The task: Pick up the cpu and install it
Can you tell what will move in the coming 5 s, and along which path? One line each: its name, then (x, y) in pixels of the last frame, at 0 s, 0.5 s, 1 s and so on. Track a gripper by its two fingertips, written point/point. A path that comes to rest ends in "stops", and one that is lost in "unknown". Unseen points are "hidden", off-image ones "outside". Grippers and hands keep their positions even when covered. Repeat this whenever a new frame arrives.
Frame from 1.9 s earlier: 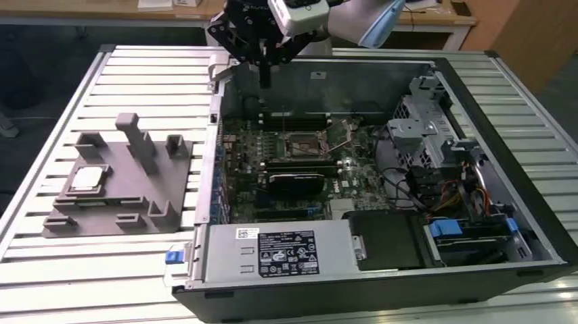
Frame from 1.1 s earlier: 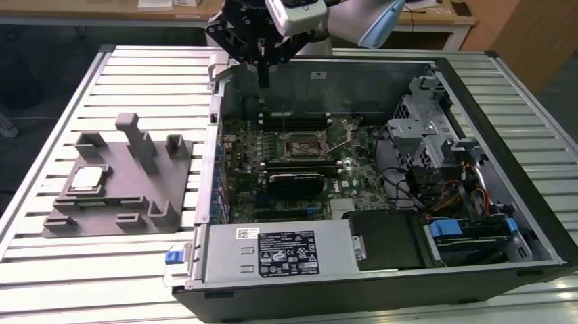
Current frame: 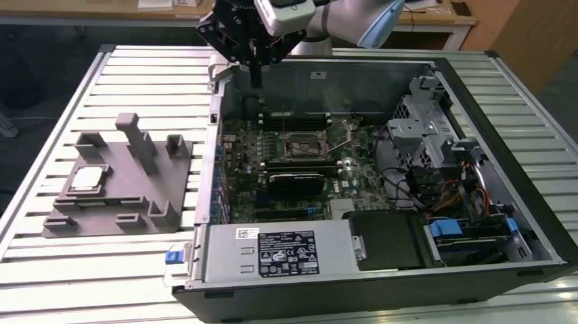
gripper: (260, 101)/(259, 101) (256, 101)/(256, 101) (253, 101)/(253, 101) (249, 101)/(248, 101) (245, 101)/(245, 101) (242, 101)/(241, 101) (238, 101)/(237, 101) (234, 101)/(234, 101) (230, 101)/(229, 101) (225, 102)/(224, 102) (219, 102)/(219, 102)

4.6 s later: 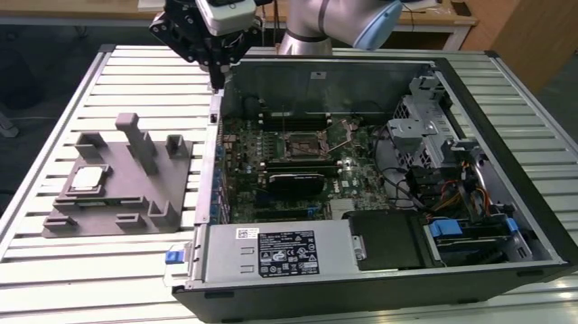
gripper: (224, 102)/(223, 102) (218, 102)/(218, 102) (212, 102)/(212, 102) (206, 102)/(205, 102) (200, 103)/(199, 103) (195, 105)/(195, 105) (191, 108)/(190, 108) (186, 111)/(185, 111) (181, 113)/(181, 113) (176, 115)/(176, 115) (172, 117)/(171, 117)

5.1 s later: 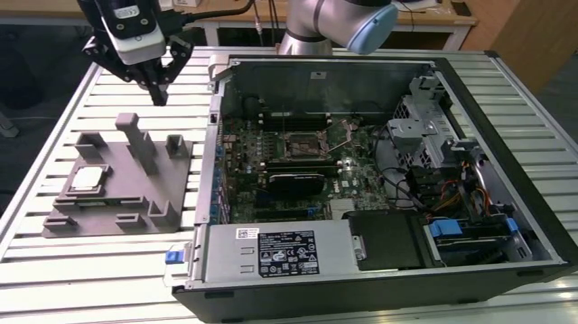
gripper: (171, 118)/(170, 118) (166, 120)/(166, 120) (161, 122)/(161, 122) (156, 124)/(156, 124) (152, 126)/(151, 126) (147, 128)/(147, 128) (142, 129)/(141, 129) (136, 130)/(135, 130) (131, 130)/(130, 130) (126, 130)/(125, 130) (121, 130)/(121, 130)

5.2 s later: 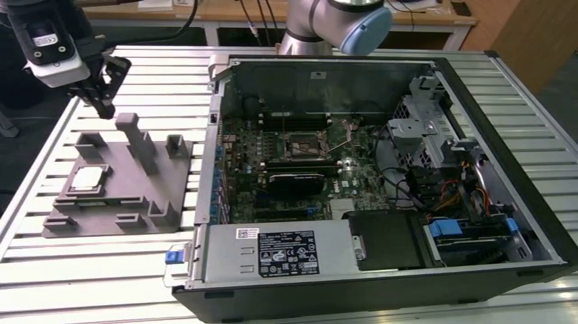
gripper: (119, 130)/(119, 130) (114, 131)/(114, 131) (110, 134)/(110, 134) (108, 137)/(107, 137) (105, 140)/(105, 140) (103, 142)/(103, 142) (102, 144)/(102, 144) stops

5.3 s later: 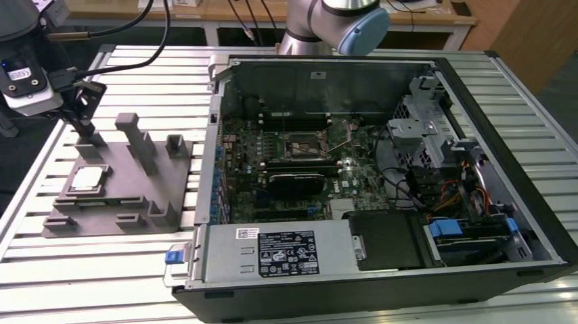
gripper: (100, 147)/(100, 147) (99, 147)/(99, 147) (99, 148)/(98, 148) (99, 149)/(98, 149) (99, 152)/(99, 152) (99, 156)/(99, 156) (99, 158)/(99, 158) (98, 159)/(98, 159) (98, 161)/(98, 161) stops

